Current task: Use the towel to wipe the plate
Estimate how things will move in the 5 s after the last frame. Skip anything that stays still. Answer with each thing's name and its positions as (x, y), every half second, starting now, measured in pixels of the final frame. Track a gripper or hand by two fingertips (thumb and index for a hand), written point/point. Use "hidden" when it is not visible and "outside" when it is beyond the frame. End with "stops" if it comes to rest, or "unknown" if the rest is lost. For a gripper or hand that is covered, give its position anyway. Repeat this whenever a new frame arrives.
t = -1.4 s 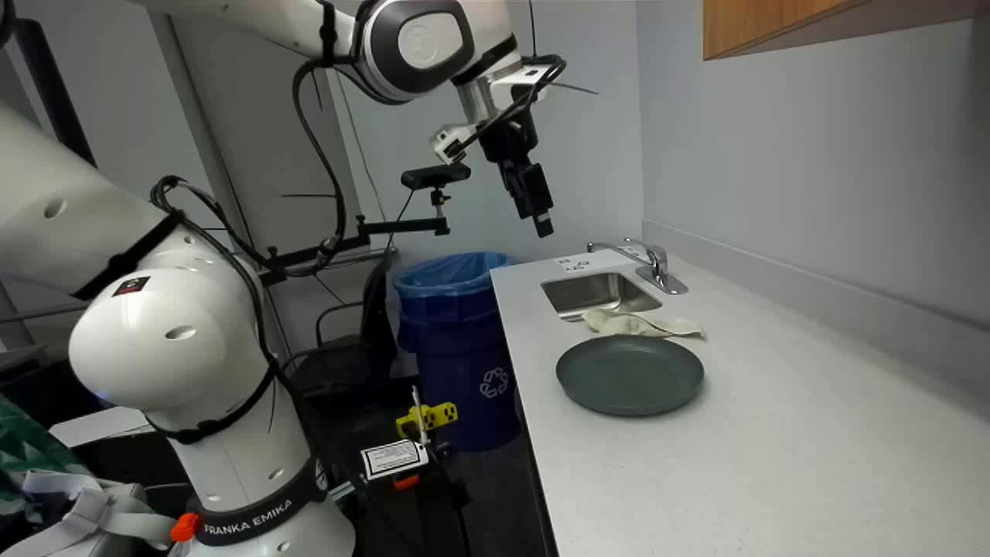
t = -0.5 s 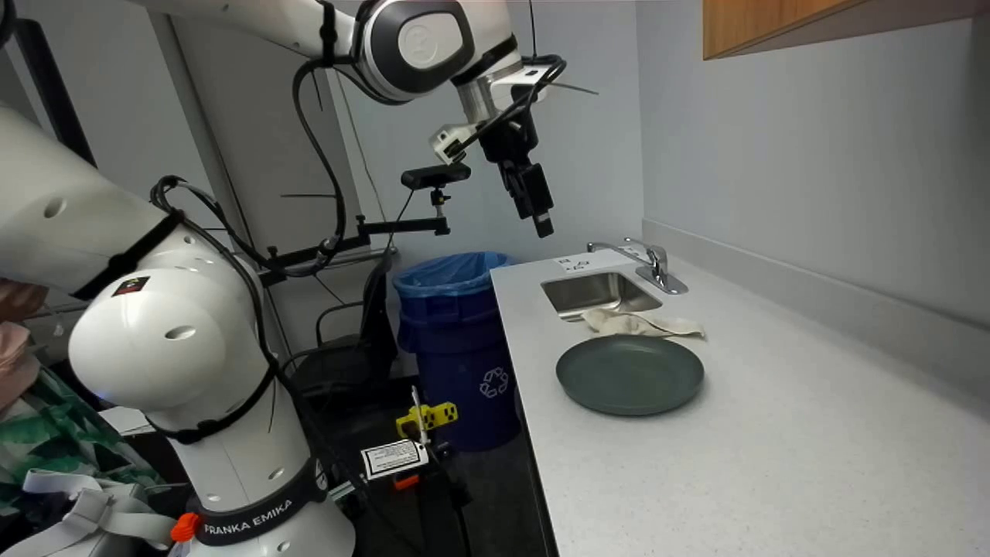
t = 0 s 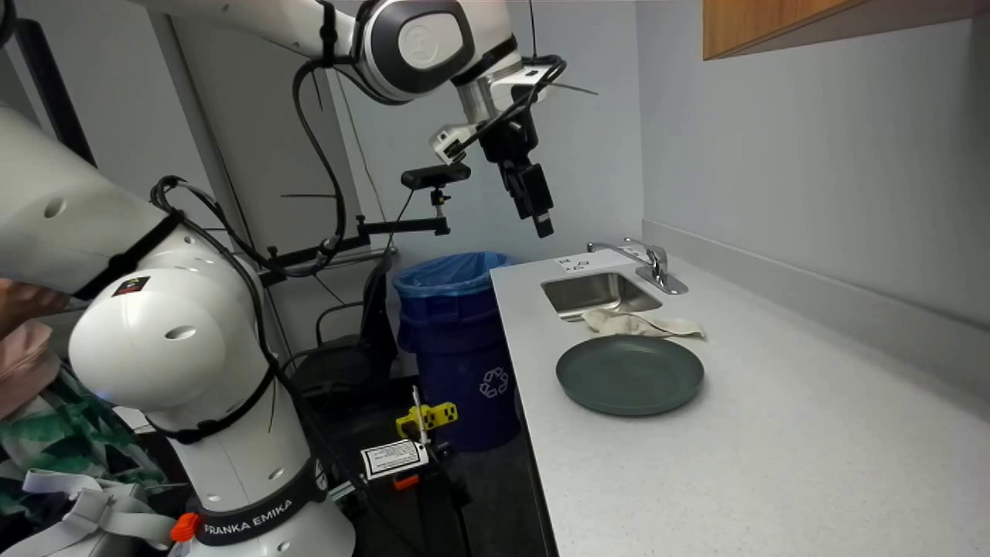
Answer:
white VR controller: hidden hidden hidden hidden hidden hidden hidden (11, 300) hidden hidden (82, 286)
human hand: (46, 285)/(68, 299) (57, 283)/(77, 296) (67, 281)/(87, 294) (74, 280)/(93, 292) (74, 280)/(93, 292) (81, 278)/(99, 290) (80, 274)/(99, 287) (44, 283)/(69, 289) (41, 289)/(68, 293) (82, 287)/(107, 293) (99, 282)/(124, 290)
gripper: (547, 234)/(529, 218) (547, 234)/(529, 218) (547, 234)/(529, 218) (547, 234)/(529, 218) (547, 234)/(529, 218) (547, 234)/(529, 218) (548, 248)/(530, 231) (548, 258)/(530, 241) (548, 258)/(530, 241) (551, 253)/(528, 239) (570, 243)/(541, 236)

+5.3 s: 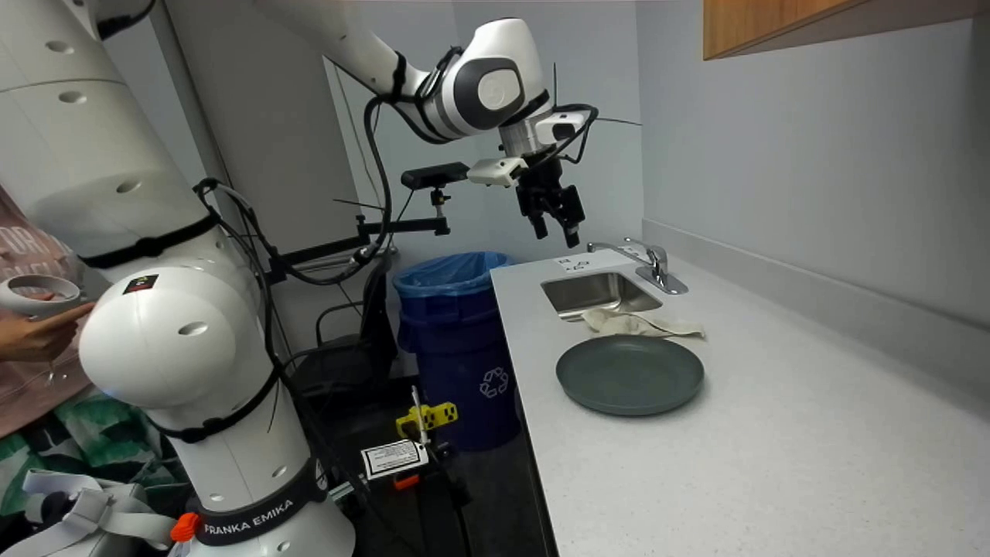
white VR controller: (42, 309) (104, 308) hidden hidden (42, 283) (44, 271) (75, 274) (103, 277) hidden hidden hidden
human hand: (56, 299)/(93, 306) outside outside outside (60, 265)/(99, 268) (61, 257)/(98, 254) (89, 265)/(119, 266) (112, 272)/(137, 276) outside outside outside
gripper: (574, 245)/(545, 237) (585, 248)/(555, 241) (614, 260)/(582, 254) (624, 278)/(592, 270) (624, 282)/(592, 273) (624, 282)/(593, 273) (624, 282)/(593, 273) (624, 282)/(593, 273) (624, 282)/(593, 273) (627, 285)/(595, 276) (631, 309)/(598, 300)

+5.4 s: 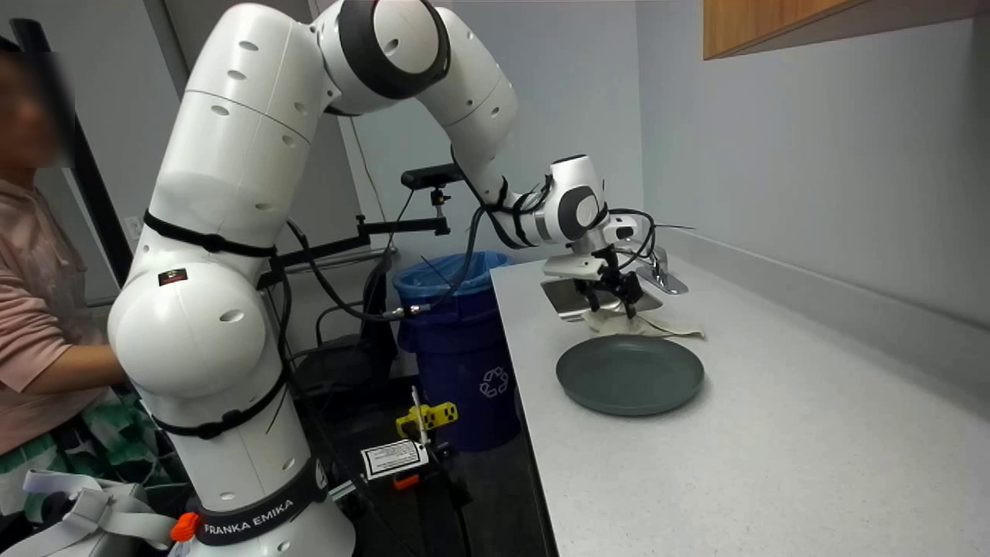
cream towel: (637, 325) (638, 325) (642, 325) (643, 310) (645, 295) (646, 283) (637, 309) (633, 331) (628, 342) (629, 346) (628, 354)
white VR controller: hidden hidden hidden hidden hidden (36, 305) (45, 329) (79, 346) (99, 353) hidden (101, 357)
human hand: outside outside outside outside outside (46, 297)/(83, 302) (57, 322)/(91, 330) (90, 338)/(120, 349) (107, 350)/(135, 360) outside (107, 356)/(136, 367)
gripper: (631, 316)/(598, 310) (645, 328)/(611, 324) (650, 333)/(625, 330) (643, 318)/(637, 318) (646, 290)/(642, 289) (649, 283)/(644, 283) (634, 311)/(630, 310) (635, 329)/(631, 328) (625, 343)/(621, 341) (627, 347)/(623, 346) (624, 359)/(620, 358)

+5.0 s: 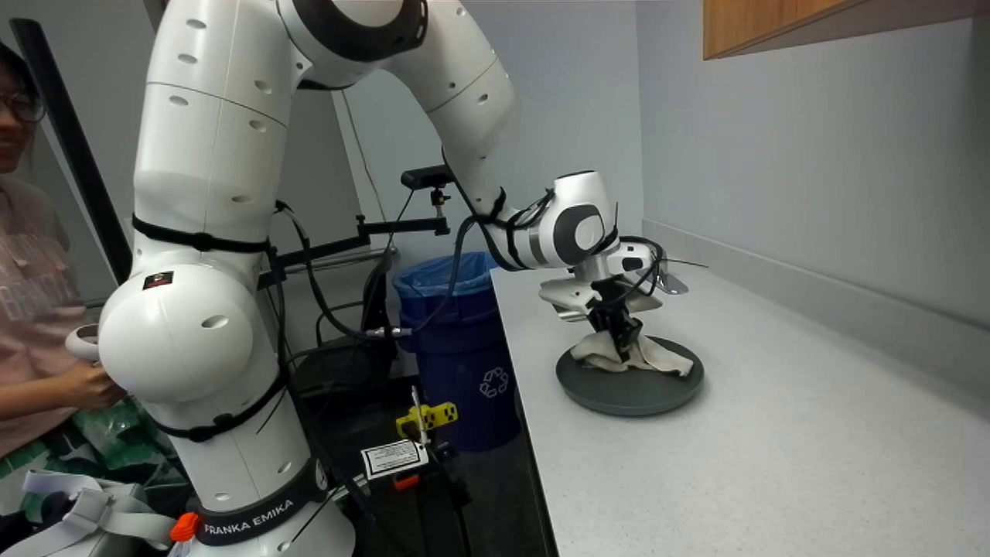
cream towel: (628, 354) (637, 363) (635, 357) (631, 351) (636, 351) (642, 367) (635, 368) (631, 345) (648, 352) (642, 373) (625, 361)
white VR controller: (101, 357) (68, 372) (88, 365) (111, 356) (97, 363) (75, 369) (94, 354) hidden (100, 362) (79, 358) hidden
human hand: (107, 356)/(136, 367) (77, 361)/(110, 373) (95, 359)/(125, 370) (117, 355)/(143, 367) (104, 358)/(132, 371) (83, 360)/(116, 372) (101, 350)/(130, 362) outside (106, 360)/(136, 373) (85, 350)/(116, 361) outside
gripper: (624, 359)/(620, 358) (636, 370)/(632, 368) (646, 382)/(642, 381) (620, 365)/(616, 364) (635, 350)/(631, 349) (653, 377)/(649, 376) (618, 381)/(614, 379) (625, 347)/(621, 346) (662, 351)/(657, 350) (658, 378)/(653, 378) (621, 372)/(616, 372)

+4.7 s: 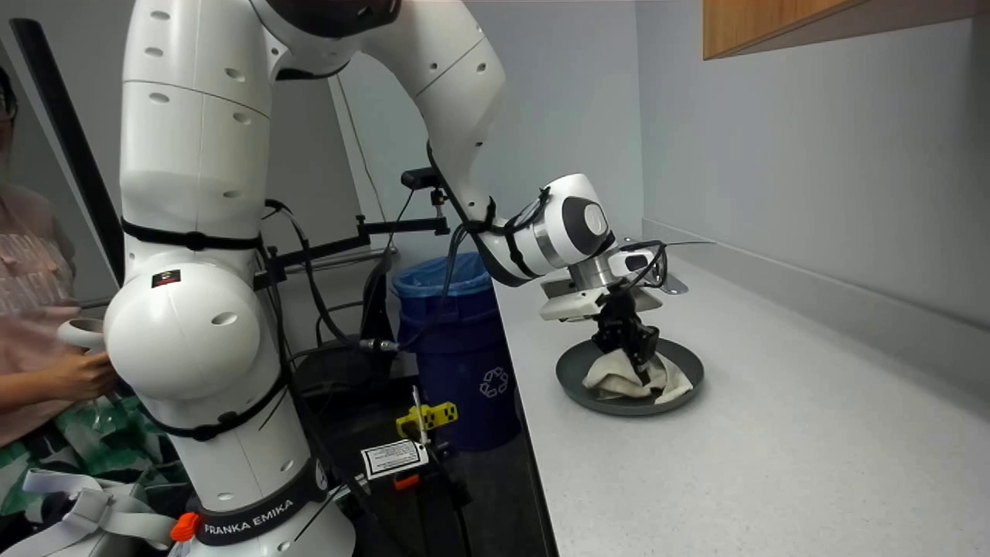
cream towel: (637, 376) (619, 354) (637, 350) (648, 365) (628, 378) (620, 359) (636, 348) (653, 361) (637, 372) (621, 353) (641, 349)
white VR controller: (91, 348) hidden (124, 359) (73, 366) (100, 348) hidden (125, 354) (73, 372) (99, 351) hidden (102, 374)
human hand: (97, 345)/(127, 354) outside (127, 356)/(152, 370) (79, 360)/(111, 371) (107, 345)/(134, 355) outside (128, 353)/(153, 367) (82, 360)/(115, 371) (106, 347)/(135, 358) outside (108, 371)/(138, 382)
gripper: (645, 382)/(640, 382) (613, 360)/(609, 359) (639, 349)/(634, 349) (663, 369)/(658, 368) (628, 390)/(624, 389) (614, 365)/(610, 364) (634, 349)/(630, 349) (666, 362)/(661, 361) (640, 380)/(635, 379) (616, 358)/(612, 357) (641, 344)/(637, 344)

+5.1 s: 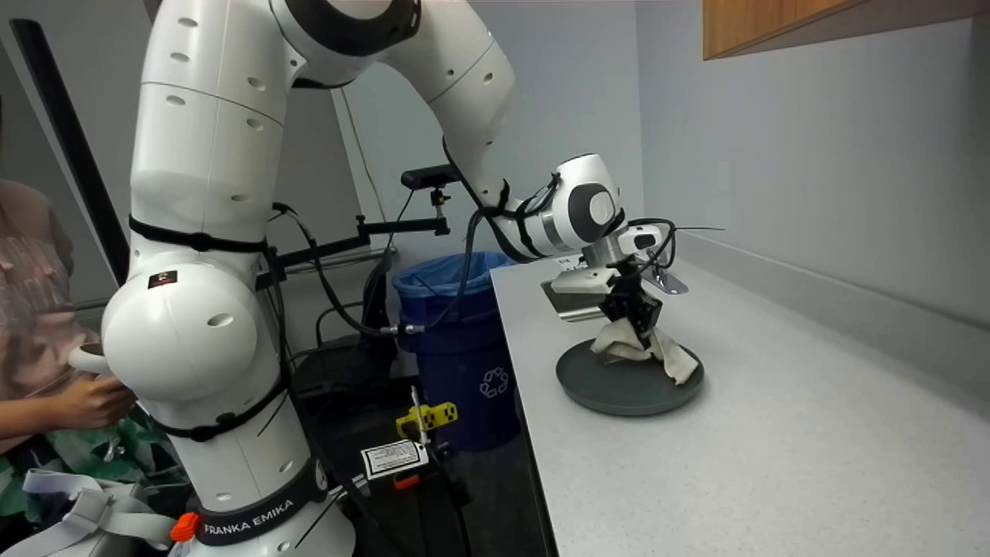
cream towel: (643, 348) (642, 369) (637, 366) (631, 351) (634, 311) (617, 285) (608, 307) (605, 330) stops
white VR controller: (102, 374) (87, 365) (100, 345) (128, 319) (126, 282) (125, 287) (107, 291) (76, 292) (33, 296) (5, 299) hidden
human hand: (108, 371)/(138, 382) (94, 360)/(125, 371) outside outside outside outside outside (85, 281)/(119, 286) (38, 289)/(71, 290) (6, 296)/(37, 294) outside
gripper: (645, 347)/(641, 346) (662, 379)/(657, 378) (623, 380)/(618, 380) (624, 357)/(619, 356) (635, 311)/(630, 311) (612, 276)/(608, 276) (609, 287)/(592, 283) (625, 288)/(592, 280) stops

